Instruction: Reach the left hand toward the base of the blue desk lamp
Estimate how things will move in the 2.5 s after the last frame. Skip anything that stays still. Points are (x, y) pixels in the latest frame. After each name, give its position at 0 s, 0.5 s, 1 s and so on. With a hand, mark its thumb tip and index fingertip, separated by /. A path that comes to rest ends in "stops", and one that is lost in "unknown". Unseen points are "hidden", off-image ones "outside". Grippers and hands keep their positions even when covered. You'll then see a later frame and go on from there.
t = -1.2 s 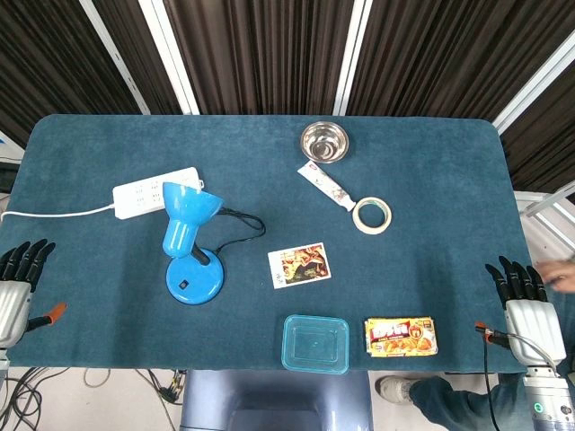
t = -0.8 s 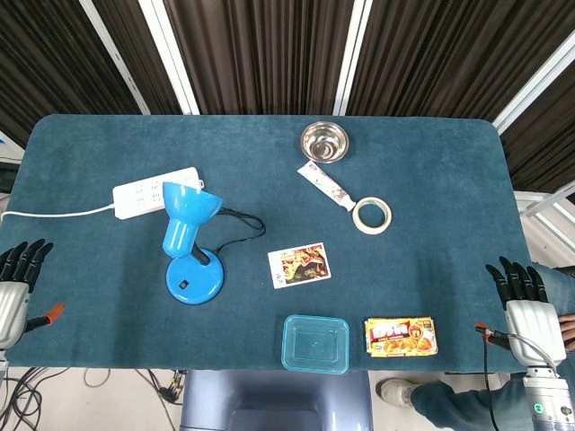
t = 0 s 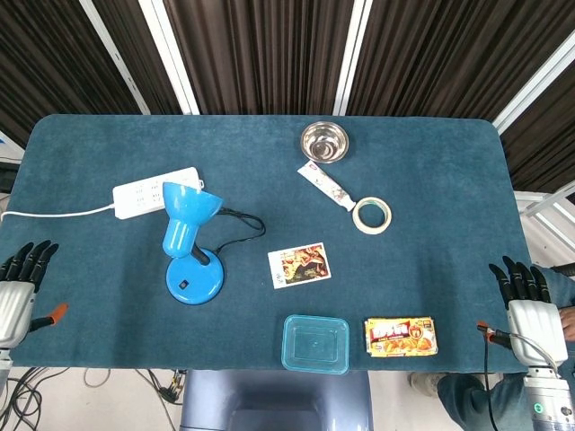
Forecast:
left robot hand: (66, 304)/(58, 245) (110, 306)/(124, 266) (144, 315)/(164, 281) (160, 314)/(181, 282) (163, 317)/(187, 283) (165, 315)/(188, 283)

